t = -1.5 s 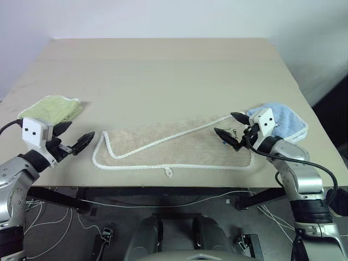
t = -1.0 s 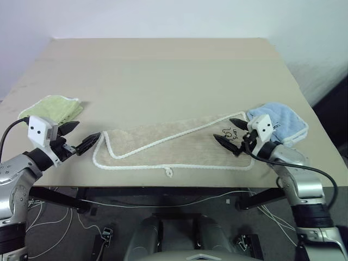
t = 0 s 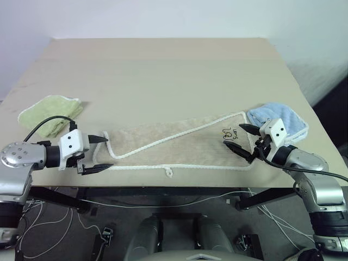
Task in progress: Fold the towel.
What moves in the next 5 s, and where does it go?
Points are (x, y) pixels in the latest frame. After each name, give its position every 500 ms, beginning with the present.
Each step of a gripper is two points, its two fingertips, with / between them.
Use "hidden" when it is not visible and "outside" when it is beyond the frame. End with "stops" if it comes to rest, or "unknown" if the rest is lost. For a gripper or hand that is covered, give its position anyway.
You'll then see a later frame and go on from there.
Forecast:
beige towel with white trim: (176, 144) (176, 144) (176, 144) (176, 143) (176, 143) (176, 143) (176, 143) (176, 143) (176, 143) (171, 103) (166, 63)
left gripper: (108, 140)/(114, 164) (111, 144)/(115, 159) (115, 148)/(117, 154) (116, 146)/(118, 149) (119, 146)/(121, 149) (121, 146)/(123, 149) (113, 139)/(116, 141) (112, 139)/(115, 142) (113, 142)/(115, 145) (90, 91)/(94, 94) (68, 40)/(73, 42)
right gripper: (239, 125)/(223, 141) (239, 124)/(223, 141) (239, 123)/(223, 140) (238, 121)/(222, 138) (238, 121)/(222, 138) (238, 121)/(222, 138) (242, 100)/(228, 123) (243, 101)/(234, 123) (238, 111)/(239, 114) (251, 67)/(252, 71) (265, 23)/(265, 28)

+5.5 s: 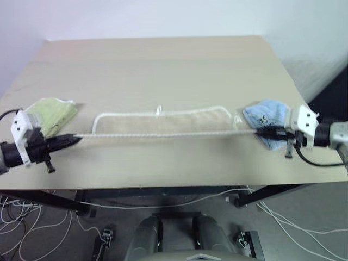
beige towel with white trim: (165, 126) (165, 139) (163, 136) (164, 134) (164, 134) (164, 134) (164, 134) (164, 134) (165, 134) (174, 134) (174, 134)
left gripper: (77, 135)/(82, 138) (75, 148)/(80, 151) (88, 126)/(91, 128) (94, 120)/(100, 126) (97, 125)/(108, 136) (103, 130)/(116, 147) (129, 139)/(139, 160) (136, 140)/(145, 160) (140, 139)/(151, 159) (143, 139)/(153, 158) (145, 139)/(156, 158)
right gripper: (256, 130)/(256, 134) (257, 142)/(256, 146) (235, 118)/(234, 122) (236, 121)/(234, 129) (233, 129)/(232, 137) (227, 142)/(230, 146) (223, 137)/(228, 147) (225, 129)/(230, 147) (237, 135)/(238, 139) (233, 123)/(234, 127) (206, 125)/(206, 127)

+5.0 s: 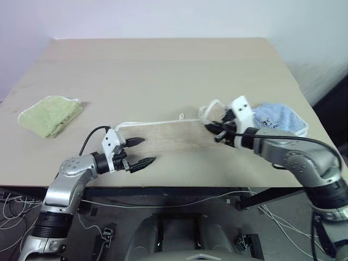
beige towel with white trim: (174, 134) (171, 134) (170, 135) (170, 135) (170, 135) (170, 135) (170, 135) (171, 135) (172, 135) (164, 132) (140, 128)
left gripper: (145, 139)/(156, 158) (143, 143)/(156, 160) (134, 142)/(148, 154) (124, 146)/(138, 147) (126, 142)/(134, 145) (128, 139)/(130, 144) (126, 138)/(127, 144) (125, 137)/(126, 143) (125, 140)/(126, 143) (115, 133)/(116, 136) (96, 117)/(97, 120)
right gripper: (206, 125)/(206, 127) (186, 135)/(182, 139) (189, 125)/(182, 134) (192, 114)/(191, 116) (192, 110)/(191, 112) (192, 106)/(191, 108) (189, 108)/(188, 110) (186, 110)/(184, 113) (186, 110)/(185, 112) (191, 112)/(189, 114) (199, 112)/(197, 114)

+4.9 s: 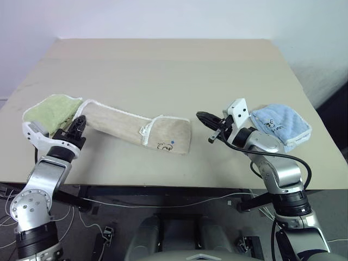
beige towel with white trim: (136, 128) (156, 128) (166, 131) (165, 132) (165, 132) (165, 133) (163, 133) (163, 133) (161, 133) (160, 132) (180, 117)
left gripper: (84, 116)/(85, 119) (144, 122)/(146, 124) (179, 136)/(181, 138) (179, 136)/(185, 144) (155, 116)/(160, 119) (161, 130)/(163, 131) (143, 122)/(145, 124) (128, 128)/(130, 130) (127, 130)/(129, 131) (128, 130)/(130, 132) (133, 127)/(135, 129)
right gripper: (198, 112)/(196, 114) (201, 110)/(199, 112) (203, 109)/(201, 111) (203, 109)/(202, 111) (192, 106)/(191, 108) (178, 128)/(176, 130) (198, 125)/(193, 129) (193, 133)/(193, 135) (175, 135)/(178, 138) (170, 136)/(172, 138) (191, 120)/(192, 122)

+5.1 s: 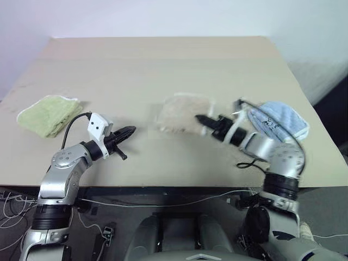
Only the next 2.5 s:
beige towel with white trim: (185, 114) (297, 101) (294, 115) stops
left gripper: (134, 126)/(136, 128) (151, 121)/(153, 122) (156, 125)/(158, 126) (156, 128)/(158, 129) (138, 119)/(140, 120) (123, 125)/(125, 127)
right gripper: (196, 116)/(197, 118) (300, 102)/(301, 105) (297, 121)/(298, 125) (316, 116)/(319, 128) (287, 92)/(260, 94) (222, 107)/(203, 119)

